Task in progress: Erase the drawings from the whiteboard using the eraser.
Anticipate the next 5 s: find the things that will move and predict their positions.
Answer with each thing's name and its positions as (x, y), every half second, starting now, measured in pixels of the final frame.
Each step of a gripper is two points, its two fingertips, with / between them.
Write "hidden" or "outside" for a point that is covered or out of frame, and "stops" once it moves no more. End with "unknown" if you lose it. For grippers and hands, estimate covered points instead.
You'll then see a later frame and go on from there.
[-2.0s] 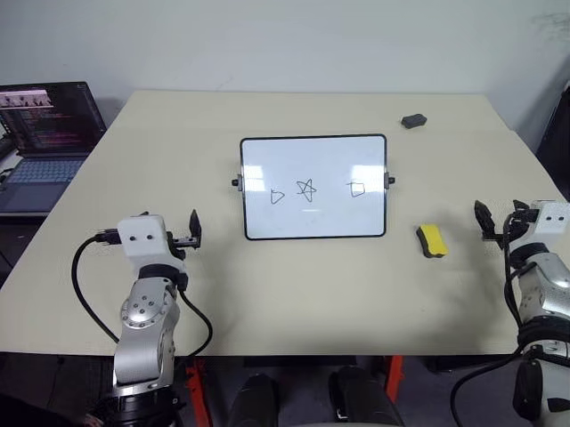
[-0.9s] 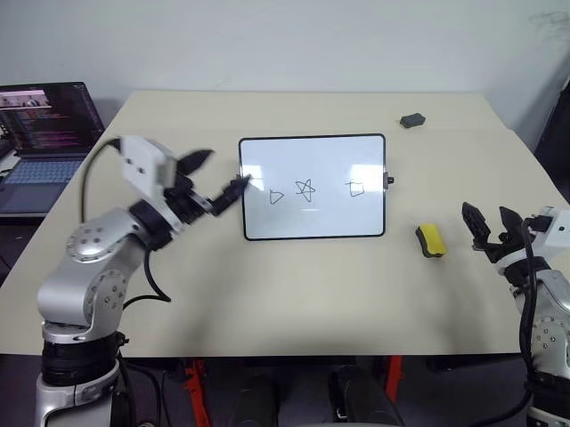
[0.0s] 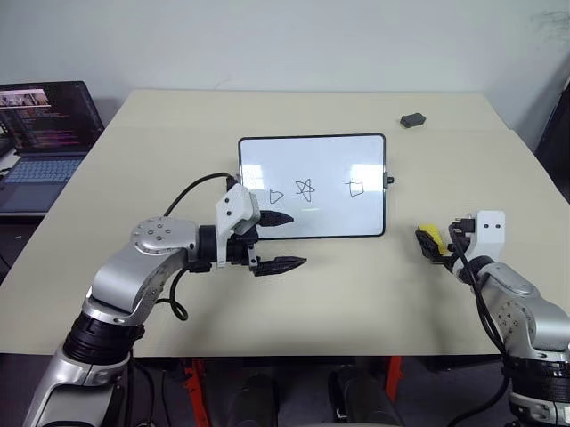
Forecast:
yellow and black eraser: (431, 241) (431, 241) (431, 241) (433, 240) (417, 234) (332, 217) (275, 164) (269, 194) (274, 193) (279, 192) (282, 191)
left gripper: (294, 220)/(307, 260) (297, 215)/(311, 256) (297, 216)/(311, 257) (288, 216)/(304, 254) (249, 207)/(274, 237) (216, 199)/(248, 223) (202, 195)/(235, 217) (202, 199)/(234, 221) (203, 201)/(235, 223) stops
right gripper: (416, 230)/(452, 225) (414, 228)/(449, 223) (413, 230)/(445, 224) (418, 228)/(442, 225) (400, 224)/(424, 222) (313, 213)/(331, 200) (261, 164)/(280, 149) (256, 194)/(273, 181) (261, 194)/(277, 181) (266, 193)/(282, 180) (270, 193)/(286, 180)

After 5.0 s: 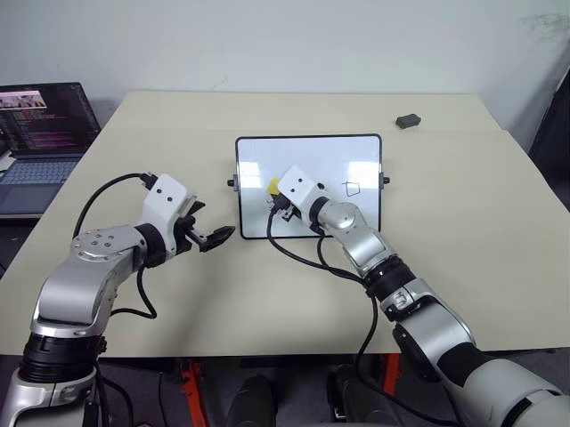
yellow and black eraser: (282, 191) (284, 214) (284, 198) (279, 211) (280, 202) (284, 177) (288, 192) (292, 207) (303, 228) (304, 225) (312, 214)
left gripper: (206, 205)/(236, 227) (207, 205)/(237, 228) (205, 211)/(235, 233) (204, 211)/(235, 233) (202, 212)/(233, 234) (203, 213)/(234, 235) (204, 213)/(235, 234) (204, 213)/(236, 233) (208, 205)/(240, 227) (213, 191)/(244, 213) (226, 176)/(255, 201)
right gripper: (270, 193)/(286, 180) (272, 216)/(288, 202) (271, 200)/(288, 187) (267, 213)/(283, 199) (268, 205)/(284, 190) (273, 179)/(289, 165) (274, 193)/(291, 179) (276, 206)/(293, 194) (286, 226)/(303, 213) (287, 223)/(305, 211) (296, 212)/(313, 198)

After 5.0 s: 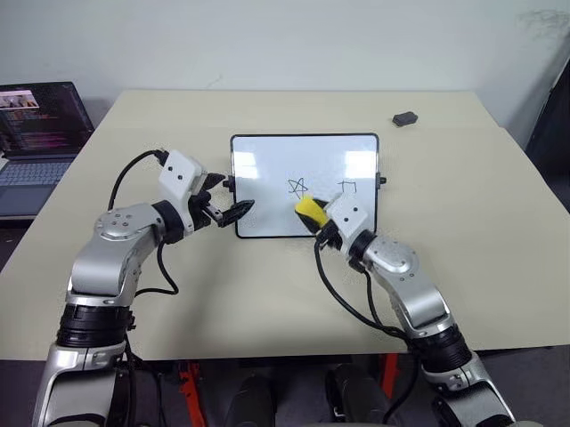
yellow and black eraser: (312, 214) (314, 159) (290, 211) (302, 185) (288, 187) (297, 175) (309, 195) (309, 193) (313, 193) (309, 198) (303, 187)
left gripper: (226, 176)/(255, 201) (237, 184)/(262, 210) (230, 186)/(256, 212) (226, 196)/(251, 221) (225, 197)/(250, 222) (228, 196)/(253, 221) (232, 196)/(257, 221) (234, 196)/(259, 221) (238, 198)/(263, 223) stops
right gripper: (296, 212)/(313, 198) (301, 157)/(319, 144) (279, 212)/(291, 197) (291, 187)/(304, 171) (276, 189)/(289, 173) (286, 177)/(298, 161) (297, 197)/(311, 181) (298, 195)/(313, 181) (302, 195)/(316, 180) (297, 201)/(313, 186) (291, 189)/(306, 174)

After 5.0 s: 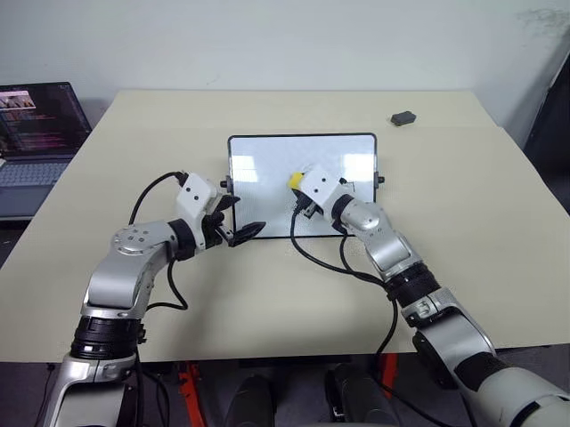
yellow and black eraser: (303, 187) (361, 193) (373, 207) (361, 182) (340, 198) (345, 186) (345, 183) (351, 189) (354, 197) (356, 206) (359, 198)
left gripper: (240, 198)/(266, 222) (251, 191)/(278, 217) (266, 187)/(289, 216) (270, 182)/(293, 211) (263, 189)/(286, 216) (259, 190)/(282, 217) (263, 190)/(286, 216) (267, 189)/(290, 216) (270, 189)/(293, 217) (272, 190)/(295, 218) (275, 191)/(297, 220)
right gripper: (291, 189)/(306, 174) (345, 189)/(365, 177) (360, 203)/(380, 192) (349, 178)/(370, 170) (329, 196)/(345, 184) (334, 184)/(351, 174) (333, 182)/(351, 171) (339, 186)/(358, 176) (342, 195)/(361, 185) (345, 204)/(364, 193) (346, 194)/(366, 185)

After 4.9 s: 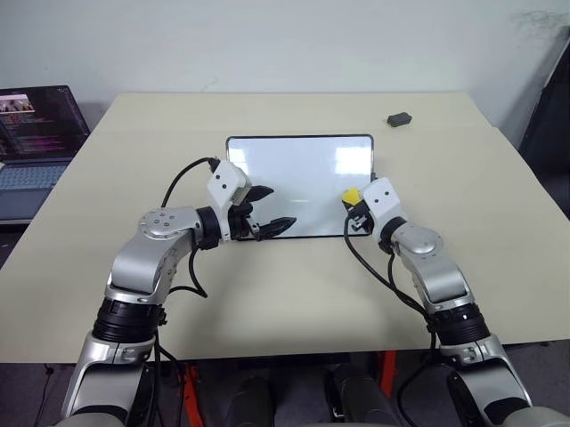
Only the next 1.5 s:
yellow and black eraser: (354, 203) (385, 194) (429, 233) (431, 231)
left gripper: (274, 190)/(297, 219) (289, 199)/(308, 230) (345, 224)/(351, 267) (354, 232)/(357, 277)
right gripper: (342, 200)/(362, 189) (368, 187)/(392, 180) (416, 224)/(441, 220) (419, 222)/(443, 217)

